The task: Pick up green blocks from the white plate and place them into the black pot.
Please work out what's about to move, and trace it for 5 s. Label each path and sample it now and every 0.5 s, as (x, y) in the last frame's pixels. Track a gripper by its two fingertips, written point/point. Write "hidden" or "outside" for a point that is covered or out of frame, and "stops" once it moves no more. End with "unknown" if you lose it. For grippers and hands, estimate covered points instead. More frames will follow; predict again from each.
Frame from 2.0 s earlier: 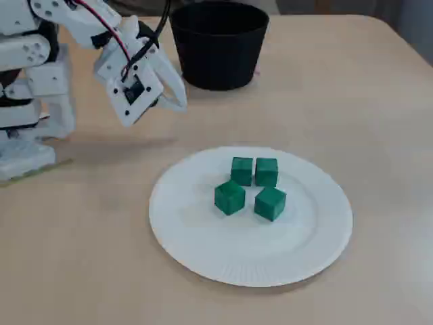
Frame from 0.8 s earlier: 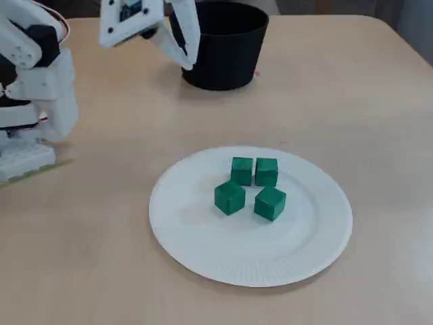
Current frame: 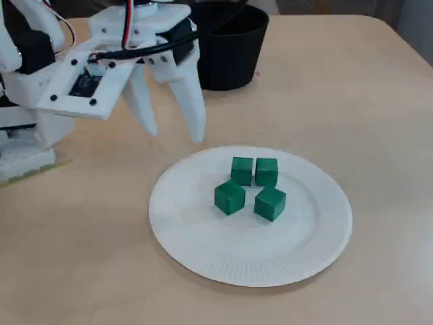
green block: (229, 198) (229, 198) (229, 198) (229, 198) (229, 198) (241, 190) (275, 0) hidden hidden hidden hidden
gripper: (158, 140)/(194, 146) (172, 149)/(204, 163) (189, 170)/(220, 187) (203, 184)/(235, 202) (219, 198)/(247, 212) (236, 198)/(249, 204) (276, 5)/outside outside (226, 5)/outside (243, 26)/(243, 26) (250, 147)/(270, 143)

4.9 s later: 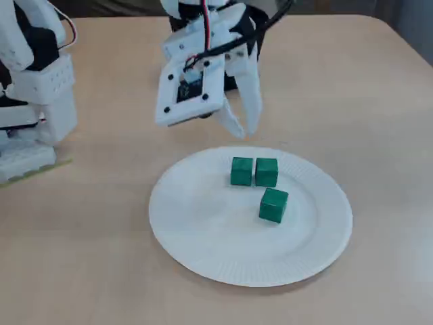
green block: (273, 205) (273, 205) (276, 207) (283, 206) (307, 194) hidden hidden hidden hidden hidden hidden
gripper: (247, 133)/(250, 132) (244, 179)/(290, 183) (246, 196)/(291, 207) (272, 211)/(295, 218) (318, 183)/(337, 184) outside outside (223, 3)/outside (224, 15)/(228, 6) (254, 55)/(254, 55) (228, 97)/(228, 97)

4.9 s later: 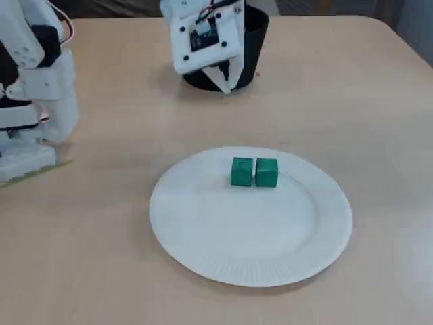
green block: (242, 171) (242, 171) (242, 171) (242, 171) (242, 171) (242, 171) (242, 171) (244, 170) (250, 175) hidden hidden
green block: (267, 172) (267, 172) (267, 172) (267, 172) (267, 172) (267, 172) (267, 172) (273, 175) (281, 176) stops
gripper: (236, 90)/(236, 90) (203, 123)/(203, 123) (225, 131)/(225, 131) (219, 118)/(219, 118) (216, 139)/(217, 151) (226, 146)/(229, 168) (225, 154)/(226, 177) (240, 163)/(242, 182) (249, 172)/(251, 183) (268, 151)/(272, 161) (275, 25)/(287, 26)

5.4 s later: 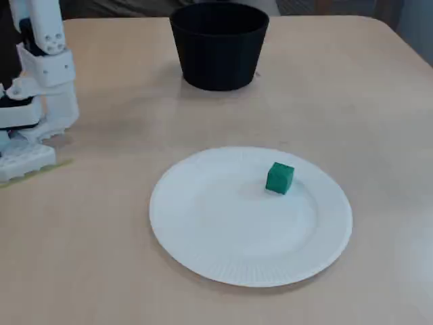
gripper: outside outside outside (271, 9)/(271, 9) (272, 138)/(272, 138) (267, 155)/(305, 158) (260, 159)/(300, 169) (266, 175)/(296, 183) (269, 186)/(284, 190) (311, 61)/(327, 55) outside

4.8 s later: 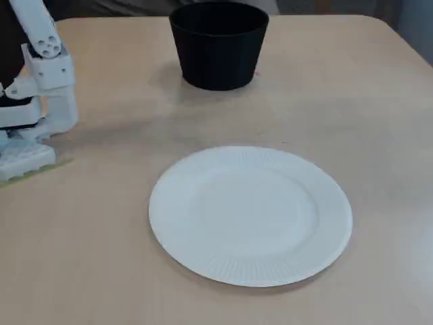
green block: hidden hidden (216, 19) (214, 6) (215, 7) hidden hidden hidden hidden hidden hidden
gripper: outside (210, 6)/outside (217, 28)/(225, 19) (214, 14)/(222, 6) (214, 16)/(221, 10) (210, 13)/outside outside (208, 30)/(208, 30) (194, 87)/(194, 87) (188, 104)/(188, 104) (188, 104)/(188, 104)

